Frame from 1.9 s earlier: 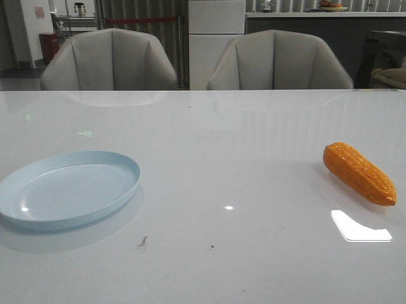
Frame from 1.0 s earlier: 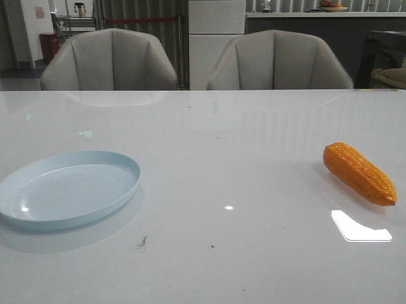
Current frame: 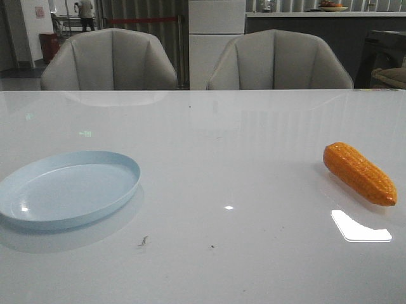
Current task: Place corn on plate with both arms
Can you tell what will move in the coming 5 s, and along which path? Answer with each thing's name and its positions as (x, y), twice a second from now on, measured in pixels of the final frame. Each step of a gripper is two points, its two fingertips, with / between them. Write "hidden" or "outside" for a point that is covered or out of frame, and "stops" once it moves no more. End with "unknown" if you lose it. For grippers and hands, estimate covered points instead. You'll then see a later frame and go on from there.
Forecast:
light blue plate: (67, 189) (67, 189) (67, 189) (67, 189) (67, 189) (67, 189) (67, 189) (67, 189) (67, 189) (67, 188) (69, 179)
robot's left gripper: outside outside outside outside outside outside outside outside/(6, 165) outside/(18, 182) outside/(18, 194) outside/(7, 195)

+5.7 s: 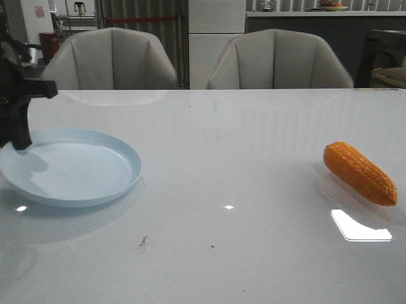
light blue plate: (70, 167) (126, 142) (196, 150) (200, 182) (201, 190) stops
robot's left gripper: (5, 156)/(14, 156) (71, 90)/(78, 88) (141, 123)/(148, 122) (144, 170)/(151, 170) (144, 183)/(151, 183) (136, 171)/(160, 170) (103, 39)/(128, 42) outside outside outside outside
robot's right gripper: outside outside outside outside outside outside outside outside outside outside (381, 45)/outside

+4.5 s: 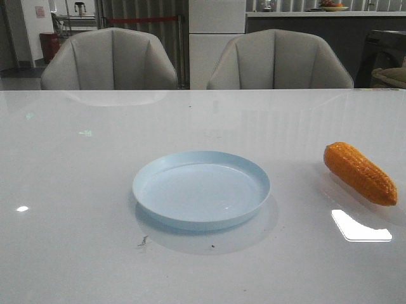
orange corn cob: (360, 174) (360, 174) (360, 174) (363, 175) (364, 175) (361, 171) (332, 143) (244, 109) (210, 150) (209, 178) (206, 180)
robot's right gripper: outside (380, 47)/outside (346, 116)/(378, 115) (326, 159)/(357, 158) (325, 164)/(355, 163) (326, 165)/(355, 164) (298, 125)/(325, 123) (206, 81)/(233, 81) (170, 158)/(197, 153) (171, 172)/(198, 167) (170, 174)/(200, 167)

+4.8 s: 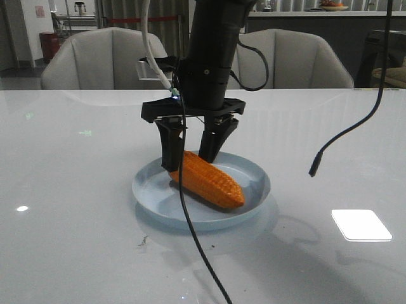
robot's right gripper: (170, 173)/(200, 167) (175, 133)/(205, 129) outside outside outside outside stops

